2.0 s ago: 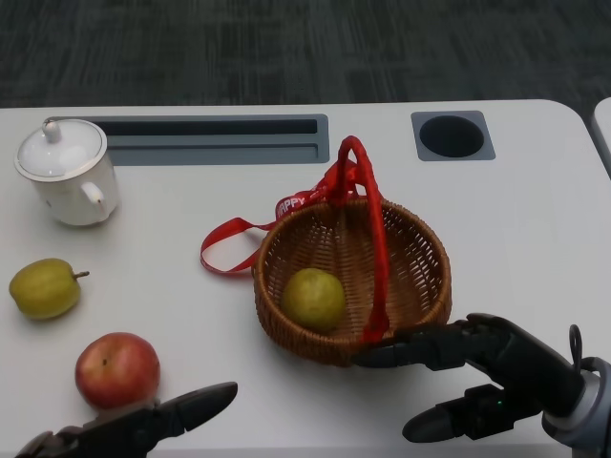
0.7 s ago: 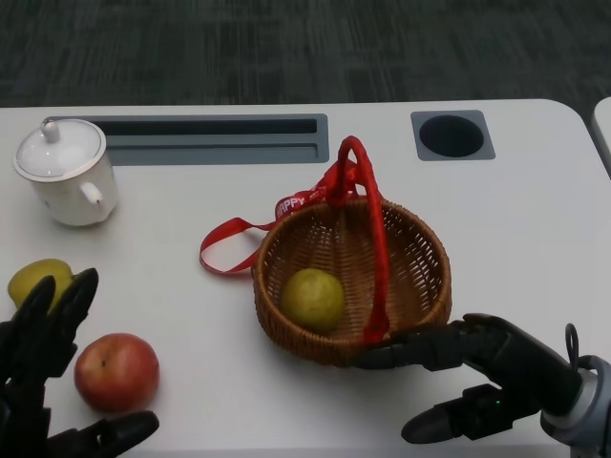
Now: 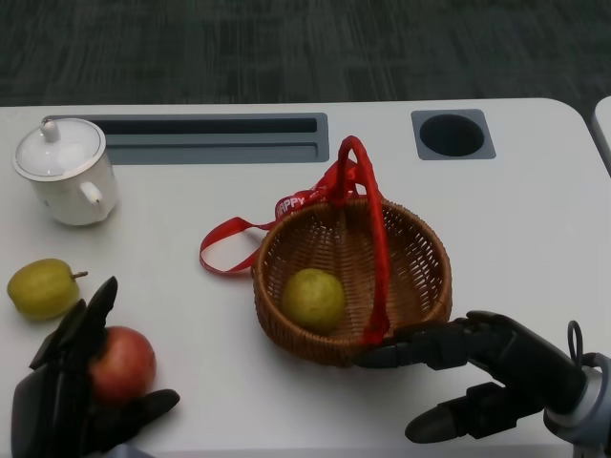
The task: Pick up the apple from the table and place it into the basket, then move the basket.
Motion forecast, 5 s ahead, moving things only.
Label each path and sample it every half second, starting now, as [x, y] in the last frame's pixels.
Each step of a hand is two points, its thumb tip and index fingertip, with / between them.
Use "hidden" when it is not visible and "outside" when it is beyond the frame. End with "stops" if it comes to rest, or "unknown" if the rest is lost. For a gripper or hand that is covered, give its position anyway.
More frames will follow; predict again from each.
red apple: [115, 365] [117, 361] [128, 340] [172, 285] [229, 231] [277, 212] [318, 233] [372, 262] [388, 276] [385, 276] [382, 271]
left robot hand: [178, 396]/[115, 279] [178, 387]/[109, 285] [191, 364]/[129, 272] [236, 323]/[180, 215] [289, 279]/[246, 158] [323, 258]/[300, 145] [340, 266]/[325, 162] [348, 274]/[337, 162] [333, 274]/[324, 156] [264, 327]/[259, 200] [250, 344]/[242, 216]
right robot hand: [406, 433]/[353, 360] [410, 437]/[356, 364] [410, 437]/[356, 364] [406, 436]/[352, 366] [404, 438]/[348, 368] [402, 440]/[345, 369] [400, 443]/[343, 371] [398, 444]/[340, 372] [427, 423]/[378, 358] [491, 332]/[441, 277] [467, 328]/[419, 280]

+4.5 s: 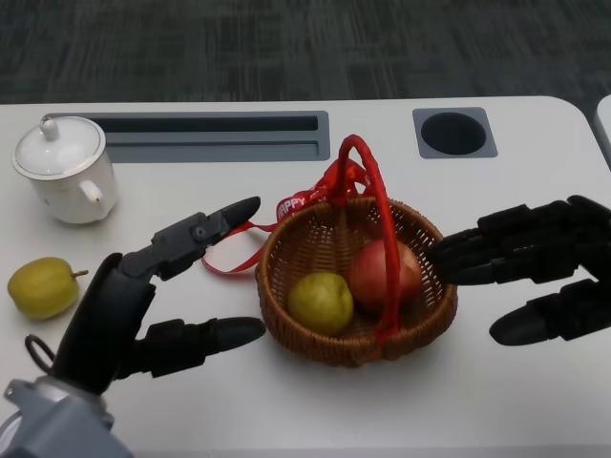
red apple: [385, 276] [382, 271] [380, 266] [375, 264] [362, 267] [353, 264] [363, 248] [426, 184] [464, 165] [464, 167] [454, 166]
wicker basket with red handle: [357, 273] [357, 270] [357, 266] [356, 269] [346, 276] [337, 267] [340, 239] [394, 173] [433, 148] [438, 153] [435, 158]
round green pear: [321, 303] [322, 302] [323, 301] [323, 304] [315, 314] [306, 306] [307, 273] [371, 187] [412, 150] [410, 157] [401, 173]
left robot hand: [264, 327]/[259, 200] [250, 344]/[242, 216] [235, 360]/[226, 232] [227, 368]/[217, 239] [229, 361]/[216, 232] [231, 363]/[211, 235] [231, 378]/[208, 250] [233, 409]/[213, 280] [230, 450]/[214, 321] [234, 456]/[219, 330] [237, 439]/[223, 312]
right robot hand: [491, 332]/[441, 277] [467, 328]/[419, 280] [444, 324]/[396, 284] [435, 331]/[383, 303] [436, 343]/[386, 322] [421, 333]/[388, 308] [416, 315]/[378, 290] [457, 227]/[411, 202] [491, 186]/[443, 158] [500, 206]/[452, 187] [504, 192]/[449, 163]

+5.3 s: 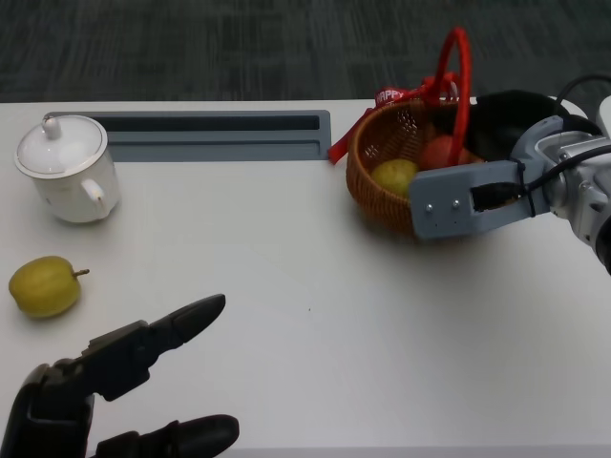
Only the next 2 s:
left robot hand: [238, 426]/[224, 298] [238, 416]/[227, 295] [230, 412]/[222, 294] [209, 404]/[202, 285] [195, 396]/[185, 275]
right robot hand: [506, 177]/[447, 138] [518, 181]/[470, 100] [536, 197]/[497, 88] [520, 223]/[516, 103] [445, 315]/[439, 200]

